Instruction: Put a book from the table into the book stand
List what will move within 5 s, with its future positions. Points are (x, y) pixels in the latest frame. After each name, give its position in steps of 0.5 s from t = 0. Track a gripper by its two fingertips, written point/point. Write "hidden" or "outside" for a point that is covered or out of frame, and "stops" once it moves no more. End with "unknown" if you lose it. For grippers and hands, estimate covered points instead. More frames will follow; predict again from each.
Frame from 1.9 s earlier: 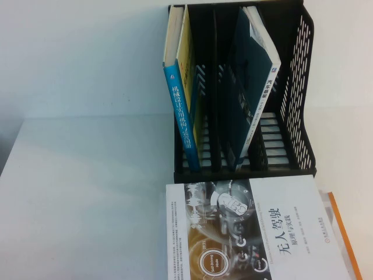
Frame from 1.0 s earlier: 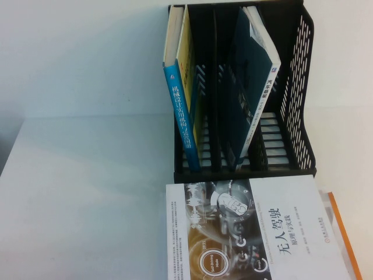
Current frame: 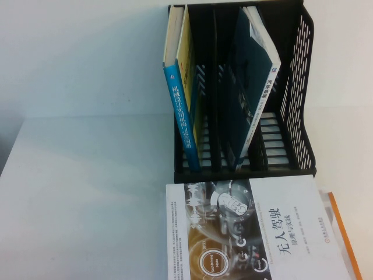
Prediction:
white and brown self-driving book: (252, 235) (252, 235) (252, 235) (252, 235) (252, 235) (252, 235) (252, 235) (252, 235) (252, 235) (249, 235) (235, 234)
robot's left gripper: outside outside outside outside outside outside outside (83, 208)/(83, 208) (97, 210)/(97, 210) (84, 215)/(85, 214) (71, 221)/(88, 203)
robot's right gripper: outside outside outside outside outside outside outside outside outside (345, 234)/(345, 234) (319, 233)/(319, 233)

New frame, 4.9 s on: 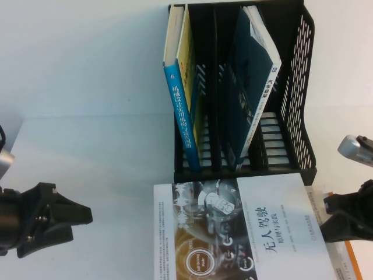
white and brown self-driving book: (238, 234) (224, 235) (224, 235) (224, 236) (224, 231) (221, 203) (238, 161) (269, 118) (285, 84) (283, 72) (280, 75)
robot's left gripper: (70, 221)/(85, 206) (112, 234)/(125, 215) (132, 243)/(146, 220) (171, 242)/(186, 218) (186, 234)/(189, 229) (183, 187)/(185, 183) (169, 110)/(174, 108) (241, 52)/(251, 50) outside outside outside
robot's right gripper: (324, 231)/(324, 231) (312, 234)/(312, 234) (312, 234)/(312, 234) (311, 234)/(311, 234) (311, 234)/(311, 234) (310, 235)/(310, 235) (363, 200)/(363, 200) outside stops

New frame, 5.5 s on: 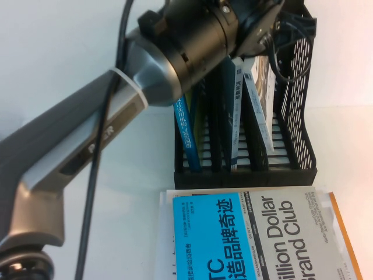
white and brown self-driving book: (261, 88) (262, 100) (267, 102) (270, 99) stops
robot's left gripper: (280, 5)/(289, 3) (283, 42)/(291, 40) (253, 29)/(290, 25) outside outside (123, 21)/(124, 21) (107, 151)/(107, 151) (70, 178)/(71, 178) outside outside outside

